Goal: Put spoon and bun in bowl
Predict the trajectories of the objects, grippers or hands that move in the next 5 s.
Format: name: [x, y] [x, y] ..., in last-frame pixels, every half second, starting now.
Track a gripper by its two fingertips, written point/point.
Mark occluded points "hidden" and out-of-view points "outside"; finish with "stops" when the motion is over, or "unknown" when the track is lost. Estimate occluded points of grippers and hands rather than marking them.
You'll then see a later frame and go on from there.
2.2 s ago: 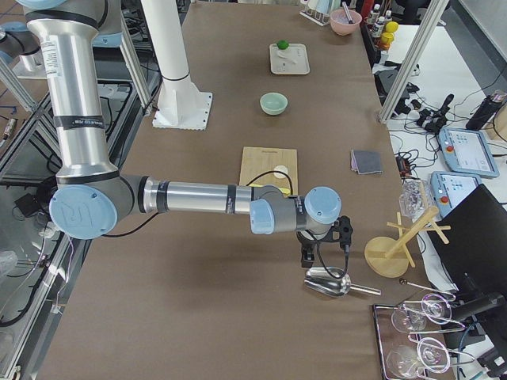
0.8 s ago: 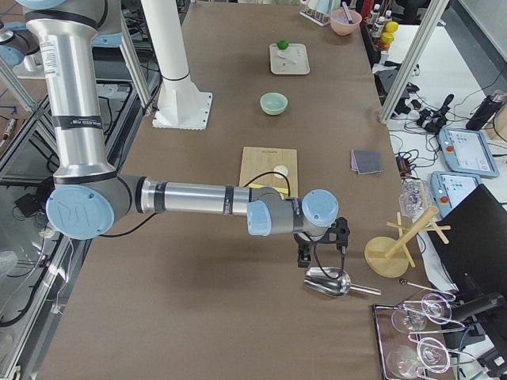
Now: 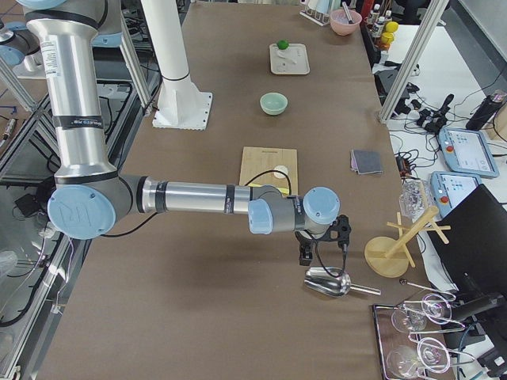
white ceramic spoon: [286, 56] [286, 56] [286, 56] [286, 56] [286, 56] [286, 56] [286, 56] [286, 56] [287, 56] [288, 56] [300, 55]
robot's left gripper: outside/[302, 0] [305, 3]/[301, 9] [304, 22]/[298, 27] [300, 40]/[292, 45] [296, 49]/[287, 55] [293, 53]/[286, 58] [291, 55]/[285, 59] [291, 56]/[286, 60] [289, 58]/[288, 59] [292, 55]/[291, 56] [303, 54]/[303, 55]
robot's right gripper: [303, 231]/[302, 258] [304, 216]/[305, 242] [303, 183]/[304, 207] [299, 176]/[303, 198] [298, 173]/[303, 195] [297, 170]/[302, 192] [297, 169]/[301, 191] [297, 167]/[302, 189] [298, 166]/[303, 187] [301, 161]/[305, 183] [298, 155]/[298, 174]

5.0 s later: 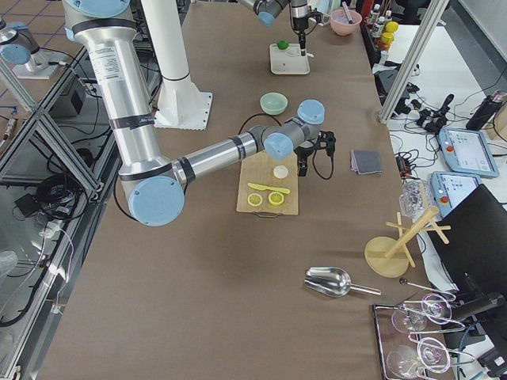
white round bun: [280, 172] [281, 171] [282, 169] [284, 163] [291, 144] [294, 134] [293, 127] [291, 120] [289, 113] [283, 111] [277, 108]
white ceramic spoon: [301, 55] [302, 56] [302, 58] [298, 64] [281, 83] hidden hidden hidden hidden hidden hidden
robot's left gripper: [304, 54]/[304, 55] [306, 55]/[307, 56] [306, 55]/[307, 56] [304, 60]/[304, 61] [289, 81]/[290, 82] [278, 93]/[278, 94] [278, 94]/[278, 95] [282, 93]/[284, 97] [294, 74]/[296, 81] [302, 48]/[300, 58] [303, 43]/[301, 53]
robot's right gripper: [296, 155]/[297, 174] [282, 159]/[283, 175] [278, 164]/[279, 175] [282, 160]/[282, 165] [289, 140]/[289, 144] [292, 130]/[292, 132] [292, 129]/[292, 131] [292, 126]/[291, 128] [288, 111]/[288, 113] [277, 100]/[277, 102] [270, 96]/[270, 98]

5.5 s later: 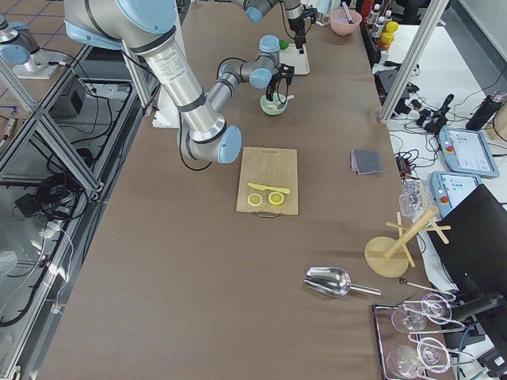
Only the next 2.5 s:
robot's left gripper: [304, 43]/[301, 53] [304, 43]/[301, 53] [306, 30]/[304, 40] [304, 4]/[300, 14] outside outside
robot's right gripper: [273, 91]/[270, 100] [279, 87]/[276, 101] [284, 113]/[285, 128] [293, 160]/[295, 178] [287, 200]/[290, 224] [282, 230]/[284, 257]

